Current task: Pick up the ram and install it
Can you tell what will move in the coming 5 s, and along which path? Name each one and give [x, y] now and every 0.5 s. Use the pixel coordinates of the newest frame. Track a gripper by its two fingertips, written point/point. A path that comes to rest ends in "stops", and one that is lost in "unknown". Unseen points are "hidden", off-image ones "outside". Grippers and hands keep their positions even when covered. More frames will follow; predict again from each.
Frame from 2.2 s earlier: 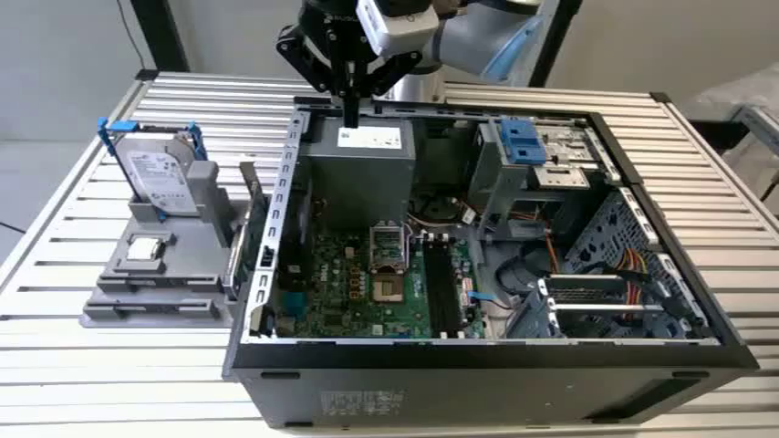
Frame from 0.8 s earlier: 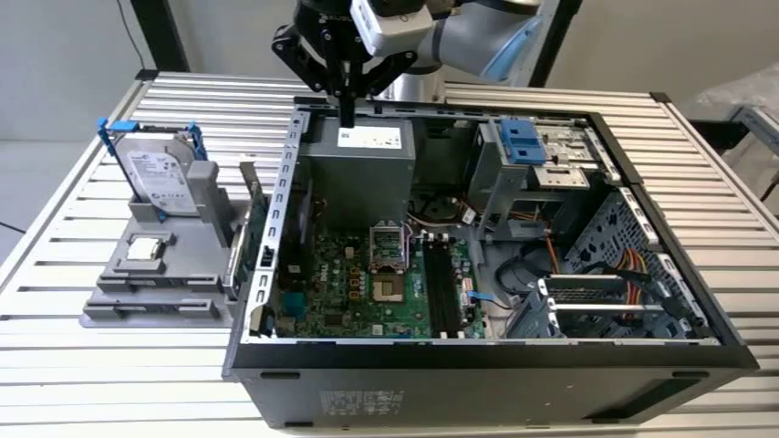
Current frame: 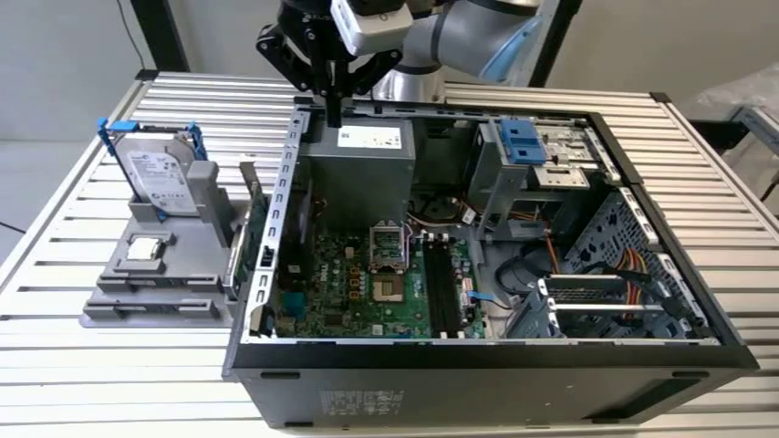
gripper: [335, 122]/[335, 122] [327, 121]/[327, 121] [319, 121]/[319, 121] [312, 121]/[312, 121] [305, 121]/[305, 121] [299, 121]/[299, 121] [293, 120]/[293, 120] [286, 120]/[286, 120] [279, 120]/[279, 120] [273, 120]/[273, 120] [268, 120]/[268, 120]

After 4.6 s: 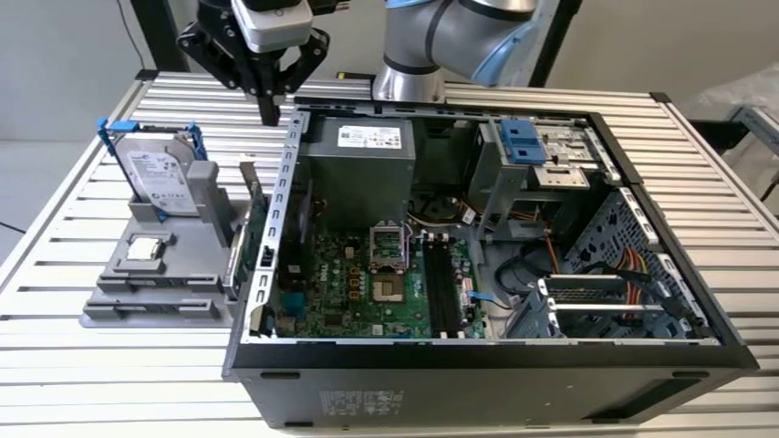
gripper: [272, 120]/[272, 120] [266, 120]/[266, 120] [260, 120]/[260, 120] [255, 119]/[255, 119] [250, 119]/[250, 119] [244, 119]/[244, 119] [239, 119]/[239, 119] [235, 119]/[235, 119] [230, 119]/[230, 119] [225, 119]/[225, 119] [219, 119]/[219, 119]

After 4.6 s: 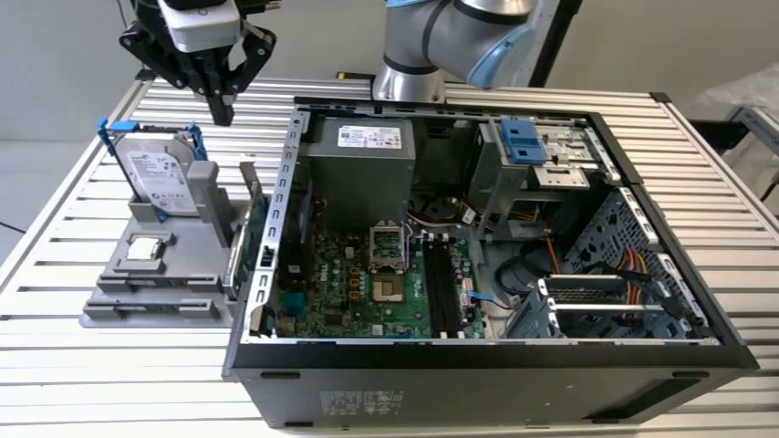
gripper: [224, 119]/[224, 119] [218, 119]/[218, 119] [212, 119]/[212, 119] [206, 119]/[206, 119] [201, 119]/[201, 119] [196, 119]/[196, 119] [192, 119]/[192, 119] [187, 119]/[187, 119] [184, 119]/[184, 119] [179, 119]/[179, 119] [173, 119]/[173, 119]

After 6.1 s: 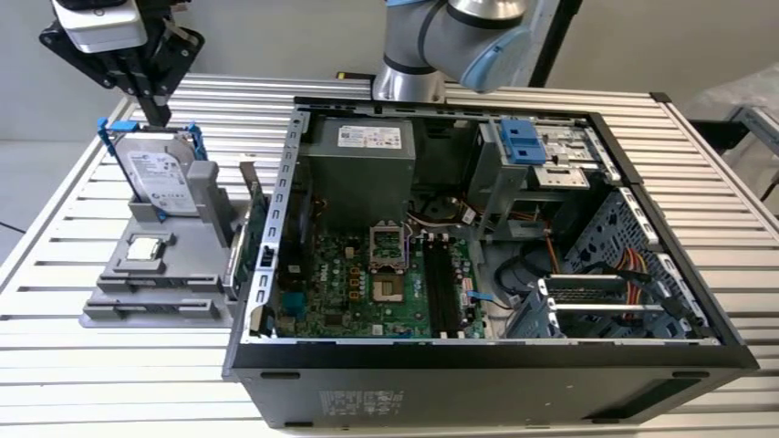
gripper: [160, 119]/[160, 119] [155, 119]/[155, 119] [148, 119]/[148, 119] [143, 119]/[143, 119] [140, 120]/[140, 120] [137, 120]/[137, 120] [133, 120]/[133, 120] [129, 120]/[129, 120] stops

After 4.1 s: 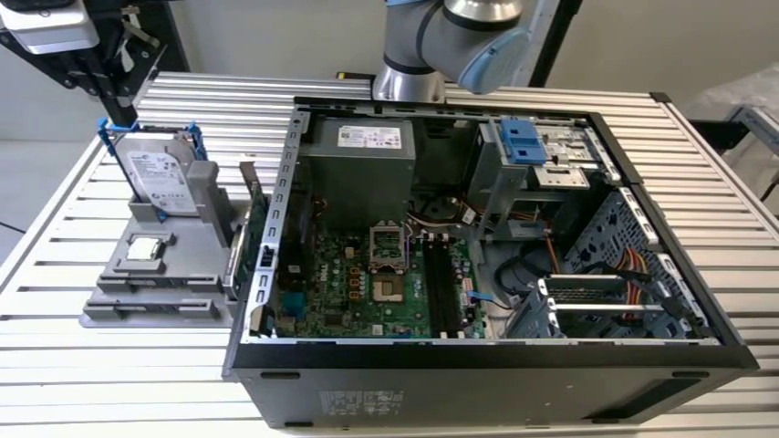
gripper: [126, 120]/[126, 120] [124, 120]/[124, 120] [124, 120]/[124, 120] [122, 120]/[122, 120] [116, 119]/[116, 119] [112, 119]/[112, 119] [110, 119]/[110, 119] [110, 119]/[110, 119] [109, 121]/[109, 121] [107, 124]/[107, 124] [105, 127]/[105, 127]

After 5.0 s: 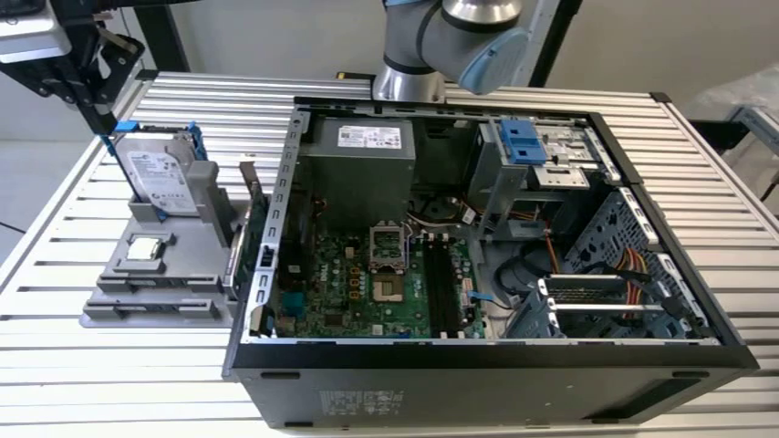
gripper: [105, 127]/[105, 127] [103, 131]/[103, 131] [101, 134]/[101, 134] [100, 135]/[100, 135] [99, 137]/[99, 137] [98, 139]/[98, 139] [97, 142]/[97, 142] [95, 145]/[95, 145] [93, 148]/[93, 148] [91, 152]/[91, 152] [90, 154]/[90, 154]

